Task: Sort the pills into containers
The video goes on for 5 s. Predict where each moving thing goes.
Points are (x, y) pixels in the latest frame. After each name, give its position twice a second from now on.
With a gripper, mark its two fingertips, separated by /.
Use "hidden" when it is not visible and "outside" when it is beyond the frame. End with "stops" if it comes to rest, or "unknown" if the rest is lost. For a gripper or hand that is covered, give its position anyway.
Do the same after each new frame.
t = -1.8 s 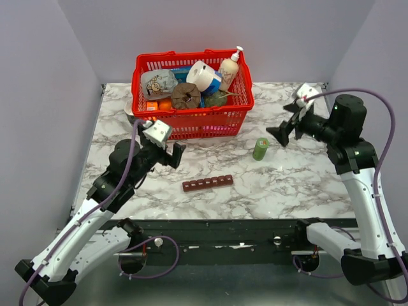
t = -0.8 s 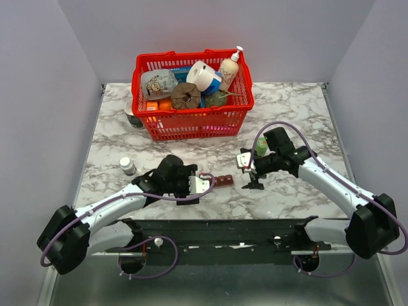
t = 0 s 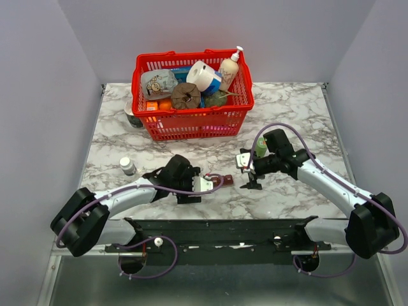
robot's left gripper: (194, 179)/(194, 198) (196, 182)/(197, 190) (197, 183)/(197, 192) (198, 181)/(198, 190) (198, 181)/(199, 189) (195, 180)/(196, 188) (194, 179)/(194, 188) (195, 179)/(195, 187) (196, 181)/(196, 189) (197, 179)/(198, 188) (195, 161)/(202, 180)
robot's right gripper: (240, 187)/(236, 164) (239, 188)/(235, 166) (238, 193)/(233, 171) (234, 191)/(231, 173) (231, 184)/(230, 174) (228, 183)/(227, 173) (228, 185)/(227, 175) (229, 168)/(230, 162) (230, 166)/(233, 157) (238, 159)/(241, 144) (239, 161)/(243, 147)

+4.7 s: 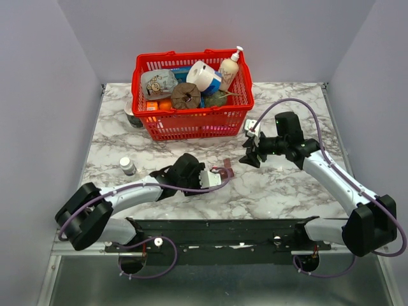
white pill bottle: (128, 167) (128, 167) hidden hidden (128, 167) (128, 167) (131, 168) (183, 168) (218, 164) (225, 163) (225, 164)
robot's left gripper: (197, 173)/(199, 188) (184, 151)/(198, 169) (141, 161)/(161, 153) (121, 176)/(136, 162) (118, 172)/(133, 159) (117, 170)/(132, 160) (122, 168)/(132, 162) (176, 161)/(185, 161) (217, 162)/(225, 162) (222, 159)/(230, 157) (222, 160)/(230, 158)
robot's right gripper: (239, 161)/(242, 146) (240, 161)/(243, 146) (241, 161)/(243, 146) (241, 161)/(244, 146) (241, 161)/(244, 146) (241, 162)/(244, 147) (241, 165)/(243, 150) (237, 185)/(234, 166) (228, 183)/(227, 162) (224, 178)/(225, 159) (224, 173)/(224, 161)

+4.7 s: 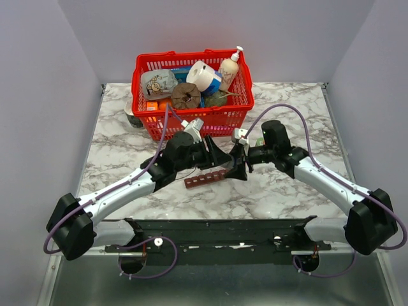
white pill bottle: (226, 163) (225, 165) (224, 168) (224, 173) (224, 173) (224, 168) (224, 164) (224, 174) (224, 179) stops
white bottle cap: hidden hidden (218, 166) (217, 170) (217, 170) (218, 165) (217, 161) (216, 173) (216, 178) stops
robot's left gripper: (222, 159)/(230, 157) (221, 160)/(230, 159) (203, 145)/(218, 147) (208, 160)/(216, 175) (220, 168)/(222, 174) (216, 163)/(221, 162) (209, 166)/(222, 155) (197, 164)/(205, 186) (215, 169)/(216, 192) (219, 177)/(219, 183) (217, 175)/(220, 180)
robot's right gripper: (224, 176)/(224, 160) (223, 174)/(224, 162) (223, 180)/(221, 169) (225, 187)/(220, 176) (225, 188)/(220, 177) (223, 179)/(223, 167) (222, 174)/(223, 162) (226, 186)/(222, 174) (226, 191)/(222, 179) stops

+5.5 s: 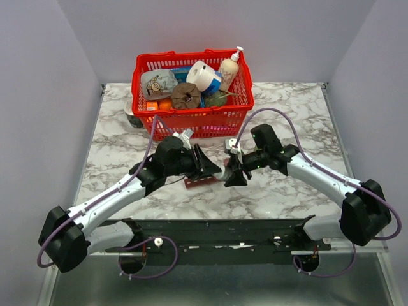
robot's left gripper: (216, 173)/(221, 170) (216, 174)/(226, 162) (191, 165)/(200, 185) (209, 166)/(211, 190) (219, 168)/(220, 185) (217, 171)/(220, 177) (214, 170)/(219, 167) (212, 169)/(216, 163) (212, 172)/(223, 160) (191, 172)/(201, 188) (207, 164)/(211, 188)

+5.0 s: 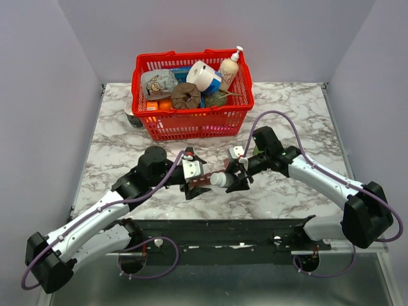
white bottle cap: (214, 179) (215, 180) (215, 180) (217, 176) (207, 175) (182, 165) hidden (159, 179) (159, 179) (159, 179) hidden
robot's left gripper: (207, 164)/(211, 188) (218, 169)/(219, 186) (219, 175)/(220, 185) (216, 173)/(221, 176) (206, 175)/(210, 169) (173, 171)/(180, 167) (153, 179)/(166, 174) (162, 167)/(181, 162) (199, 162)/(208, 162) (213, 167)/(226, 167) (211, 171)/(222, 171)

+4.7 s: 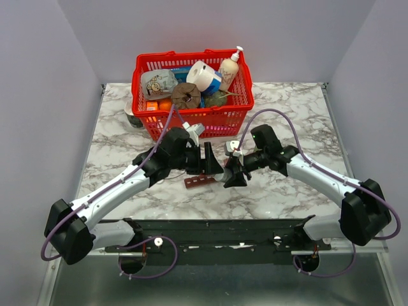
robot's left gripper: (209, 170)/(223, 170) (213, 172)/(221, 172) (217, 173)/(222, 172) (218, 173)/(223, 172) (220, 172)/(225, 170) (218, 171)/(223, 170) (215, 172)/(220, 171) (216, 171)/(221, 169) (217, 171)/(222, 169) (217, 171)/(221, 169) (213, 170)/(223, 165)

